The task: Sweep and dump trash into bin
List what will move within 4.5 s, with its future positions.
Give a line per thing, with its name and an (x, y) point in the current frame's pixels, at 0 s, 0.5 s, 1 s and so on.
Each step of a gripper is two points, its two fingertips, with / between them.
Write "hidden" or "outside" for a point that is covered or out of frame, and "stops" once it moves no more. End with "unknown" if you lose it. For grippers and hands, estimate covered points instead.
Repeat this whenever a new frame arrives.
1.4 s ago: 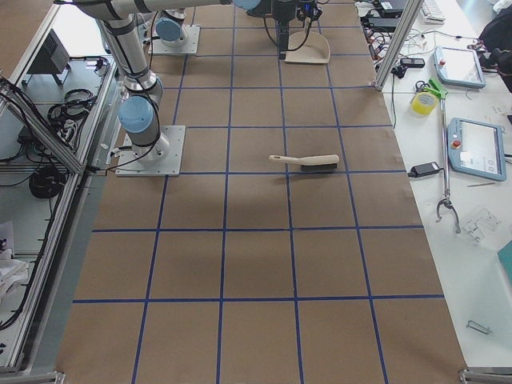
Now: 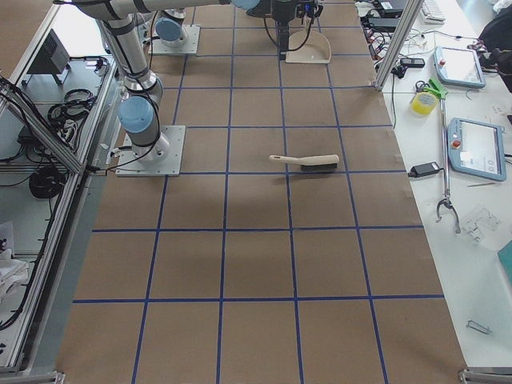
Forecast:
robot's left gripper: (303, 25)/(312, 24) (305, 14)/(317, 14) (304, 3)/(316, 6) outside/(307, 3) (284, 2)/(293, 10) (280, 1)/(285, 9) outside outside outside outside

